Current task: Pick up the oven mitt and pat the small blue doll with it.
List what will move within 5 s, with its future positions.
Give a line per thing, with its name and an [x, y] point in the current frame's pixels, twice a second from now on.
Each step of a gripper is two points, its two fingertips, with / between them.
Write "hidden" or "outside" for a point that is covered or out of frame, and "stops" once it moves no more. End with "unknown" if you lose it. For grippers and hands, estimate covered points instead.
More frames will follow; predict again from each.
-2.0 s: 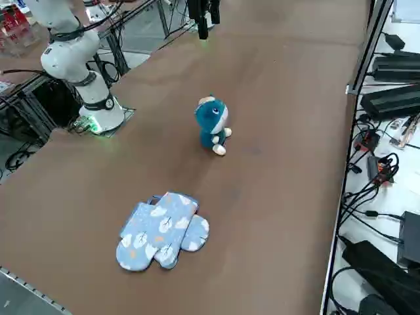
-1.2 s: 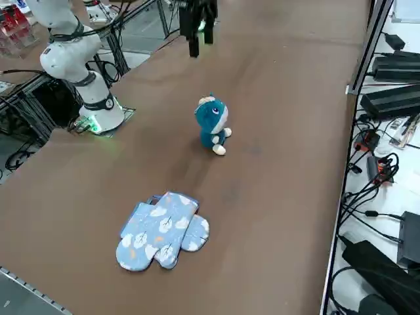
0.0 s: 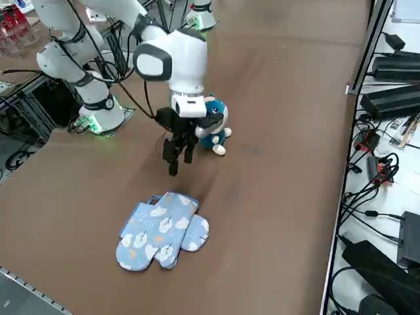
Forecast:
blue patterned oven mitt: [157, 232] [157, 232] [157, 232] [157, 232] [158, 234] [162, 229] [171, 211] [185, 173] [198, 136] [212, 117] [221, 116]
gripper: [172, 176]/[188, 164] [172, 196]/[187, 186] [171, 205]/[184, 197] [168, 209]/[180, 202] [173, 210]/[175, 209] [174, 207]/[174, 207] [174, 184]/[174, 183] [171, 143]/[171, 143] [189, 111]/[189, 111] [210, 99]/[211, 99] [219, 100]/[220, 99]

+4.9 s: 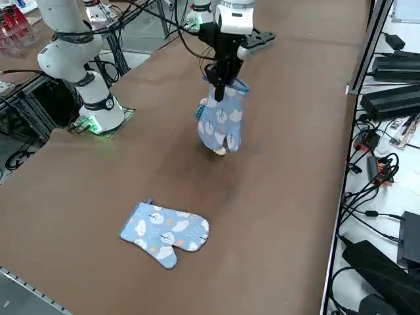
blue patterned oven mitt: [222, 117] [217, 115] [213, 114] [209, 117] [207, 125] [205, 132] [213, 118] [192, 147] [171, 175] [150, 204] [142, 225]
gripper: [220, 99]/[220, 99] [202, 104]/[203, 104] [206, 100]/[207, 100] [219, 97]/[220, 96] [216, 110]/[217, 109] [204, 114]/[205, 114] [216, 101]/[217, 101] [222, 109]/[223, 109] [191, 138]/[192, 138] [151, 187]/[152, 186] [128, 230]/[129, 229]

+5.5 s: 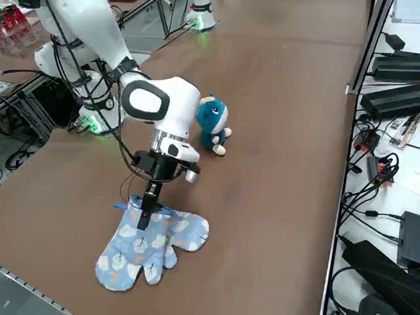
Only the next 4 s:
blue patterned oven mitt: [134, 246] [146, 240] stops
gripper: [141, 228]/[141, 227] [159, 215]/[159, 214] [166, 209]/[167, 202] [183, 183]/[187, 173] [191, 136]/[201, 124] [192, 85]/[207, 71] [200, 49]/[213, 33] [201, 29]/[212, 15] [197, 32]/[207, 17]

